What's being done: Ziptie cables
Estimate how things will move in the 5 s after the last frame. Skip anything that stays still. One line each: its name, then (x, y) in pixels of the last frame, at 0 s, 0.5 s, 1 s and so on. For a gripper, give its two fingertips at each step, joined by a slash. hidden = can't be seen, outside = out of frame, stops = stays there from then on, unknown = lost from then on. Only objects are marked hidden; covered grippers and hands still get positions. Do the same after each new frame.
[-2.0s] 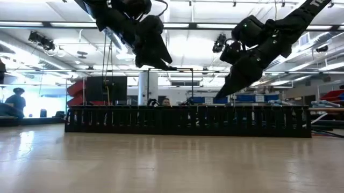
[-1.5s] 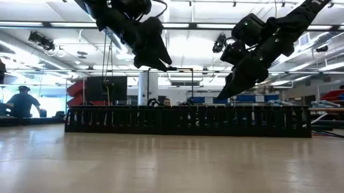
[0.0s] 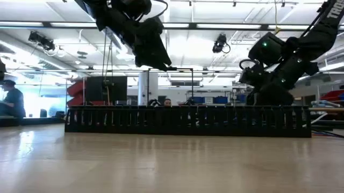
right gripper: (247, 116)/(257, 118) (252, 122)/(261, 124) (249, 120)/(256, 122) (243, 120)/(252, 122) (240, 121)/(246, 122) (236, 121)/(241, 123) (235, 122)/(239, 123) (237, 122)/(241, 123) (237, 122)/(241, 123) (237, 120)/(240, 121) (234, 108)/(236, 109)

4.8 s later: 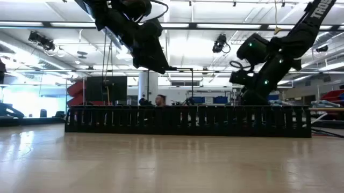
left gripper: (168, 68)/(164, 74) (165, 70)/(161, 76) (164, 72)/(160, 77) (171, 65)/(167, 70) (176, 60)/(171, 66) (181, 55)/(176, 62) (178, 45)/(176, 53) (173, 32)/(171, 42) (153, 21)/(153, 33) (138, 26)/(138, 37) (134, 29)/(134, 40)
right gripper: (237, 119)/(240, 120) (230, 92)/(231, 93) (230, 85)/(232, 86) (225, 78)/(227, 79) (225, 77)/(226, 79) (224, 77)/(226, 78) (224, 77)/(226, 78) (225, 77)/(226, 79) (224, 77)/(226, 78) (226, 57)/(228, 59) (237, 40)/(238, 42)

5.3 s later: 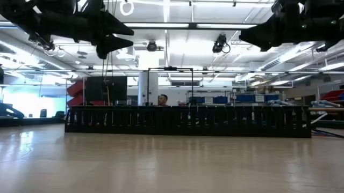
left gripper: (134, 33)/(133, 43) (134, 29)/(133, 40) (134, 23)/(134, 35) (134, 29)/(133, 38) (135, 28)/(133, 37) (129, 33)/(126, 41) (128, 44)/(126, 51) (127, 48)/(124, 54) stops
right gripper: (240, 36)/(240, 39) (239, 33)/(239, 35) (239, 26)/(240, 28) (239, 27)/(239, 29) (238, 29)/(238, 32) (226, 64)/(227, 66) (222, 95)/(224, 96) (218, 114)/(221, 115) (216, 117)/(219, 118) (216, 116)/(219, 117) (214, 109)/(217, 110)

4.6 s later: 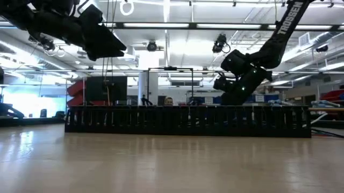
right gripper: (216, 116)/(219, 117) (214, 106)/(216, 107) (213, 110)/(217, 111) (213, 115)/(218, 117) (214, 118)/(218, 120) (214, 117)/(218, 119) (215, 113)/(219, 115) (219, 112)/(224, 114) (221, 114)/(227, 116) (222, 116)/(228, 118) (223, 118)/(229, 120)

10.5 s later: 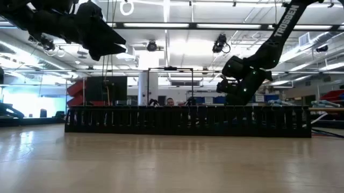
long black cable duct cover: hidden hidden hidden hidden (232, 97) (242, 91) (243, 87) stops
left gripper: (126, 42)/(126, 51) (125, 47)/(124, 55) (123, 51)/(123, 58) (123, 53)/(122, 60) (123, 53)/(123, 60) (123, 53)/(123, 60) (119, 57)/(120, 64) (112, 72)/(111, 78) (103, 92)/(100, 95) (95, 107)/(89, 109) (89, 111)/(83, 112)
right gripper: (223, 123)/(227, 124) (221, 117)/(225, 118) (219, 111)/(222, 113) (215, 103)/(219, 105) (211, 92)/(215, 94) (214, 81)/(219, 84) (215, 75)/(221, 78) stops

